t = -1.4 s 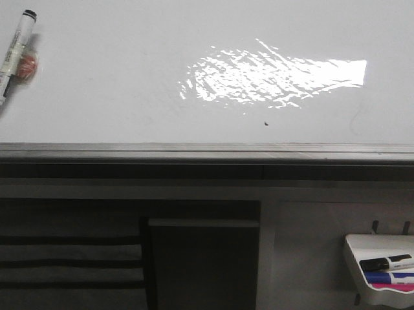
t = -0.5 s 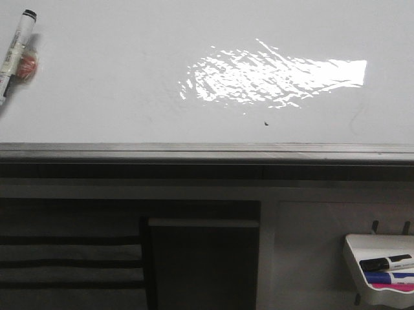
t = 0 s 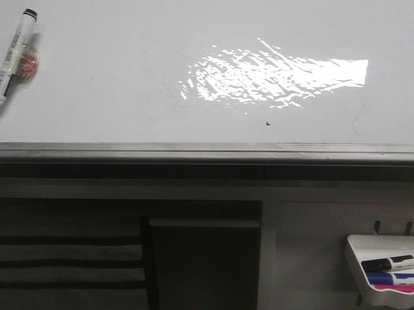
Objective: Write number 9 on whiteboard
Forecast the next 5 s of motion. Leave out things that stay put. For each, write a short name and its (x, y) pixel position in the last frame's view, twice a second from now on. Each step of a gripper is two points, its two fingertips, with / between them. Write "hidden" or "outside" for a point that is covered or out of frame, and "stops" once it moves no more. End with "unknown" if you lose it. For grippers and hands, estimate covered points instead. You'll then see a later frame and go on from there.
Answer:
white marker with red magnet: (16, 59) (16, 59) (16, 59) (16, 59) (16, 59) (16, 59) (16, 59) (16, 59) (16, 59) (19, 52) (29, 24)
left gripper: outside outside outside outside outside outside outside (22, 91)/(0, 68) (18, 96)/(0, 75) (15, 87)/(0, 68) (14, 59)/(1, 32)

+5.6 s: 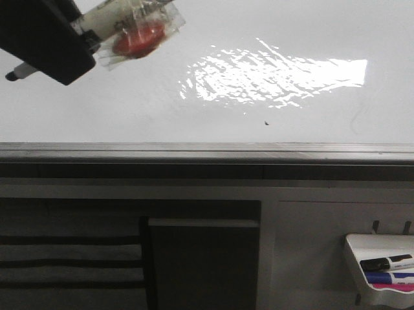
white marker with red magnet: (109, 27) (120, 25) (123, 21) (128, 19) (168, 17) (291, 6) (308, 34) (274, 47) (289, 44) (284, 31) (279, 18)
left gripper: (82, 74)/(80, 23) (91, 71)/(91, 19) (95, 67)/(95, 16) (99, 62)/(100, 13) (103, 51)/(111, 9) outside outside outside outside outside (101, 23)/(103, 0)
right gripper: outside outside outside (183, 1)/(205, 0) (189, 3)/(208, 1) outside (322, 28)/(342, 35) (279, 40)/(299, 47) (302, 35)/(323, 40) (313, 18)/(332, 20) (323, 0)/(342, 0)

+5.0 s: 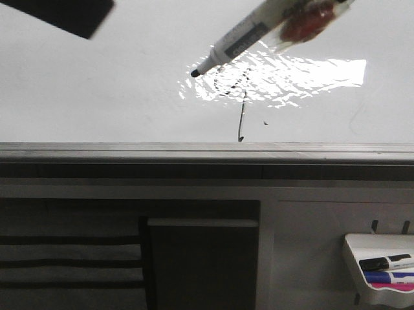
white marker with red magnet: (279, 18) (305, 25) (309, 26) (257, 30) (120, 37) (12, 50) (26, 66) stops
left gripper: (101, 23)/(103, 0) (289, 88)/(279, 29) (284, 81)/(277, 26) (232, 70)/(225, 35) (113, 53)/(101, 59) (23, 47)/(6, 87) (45, 53)/(39, 91) outside outside outside outside

